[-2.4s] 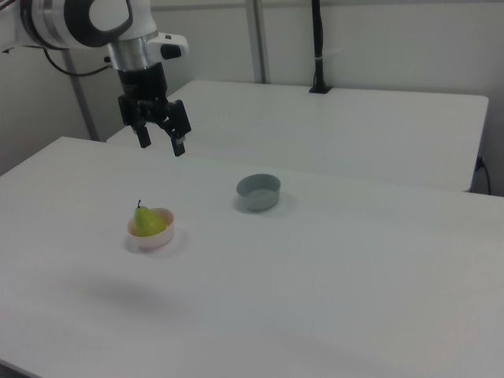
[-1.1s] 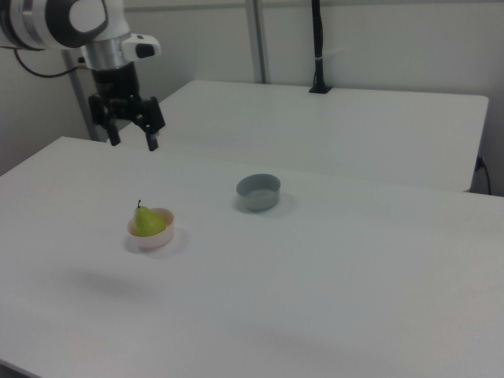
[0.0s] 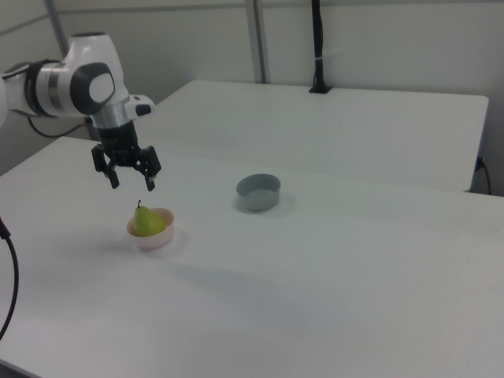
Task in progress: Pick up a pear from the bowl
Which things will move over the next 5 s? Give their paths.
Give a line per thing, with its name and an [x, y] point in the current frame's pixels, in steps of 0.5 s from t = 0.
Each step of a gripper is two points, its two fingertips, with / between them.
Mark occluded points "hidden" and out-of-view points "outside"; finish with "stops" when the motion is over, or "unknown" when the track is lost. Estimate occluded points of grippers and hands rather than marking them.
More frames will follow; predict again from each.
green pear: [148, 223] [148, 223] [148, 223] [148, 223] [149, 222] [149, 222] [150, 222] [150, 212] [146, 192] [145, 174] [174, 182]
gripper: [151, 189]/[118, 187] [155, 207]/[124, 206] [161, 218]/[130, 219] [164, 223]/[133, 224] [166, 225]/[135, 226] [167, 224]/[137, 225] [165, 225]/[139, 226] [165, 220]/[138, 221] [154, 189]/[126, 190] [158, 177]/[130, 178] [208, 186]/[179, 185]

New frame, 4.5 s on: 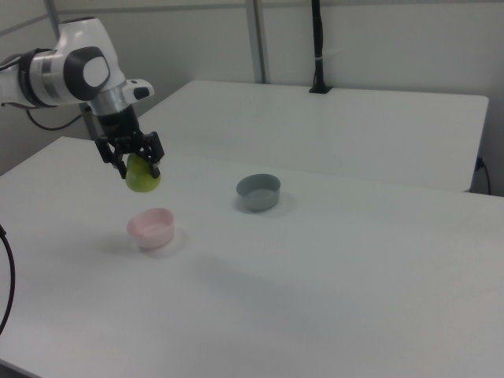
green pear: [143, 173] [172, 181] [202, 190] [217, 206] [221, 221] [224, 231] stops
gripper: [156, 176]/[128, 177] [205, 185]/[176, 184] [224, 188]/[194, 188] [232, 210]/[203, 208] [237, 227]/[209, 225] [238, 234]/[211, 232] [238, 237]/[210, 234] [239, 236]/[208, 233] [240, 221]/[207, 219] [223, 189]/[189, 187] [201, 169]/[168, 166]

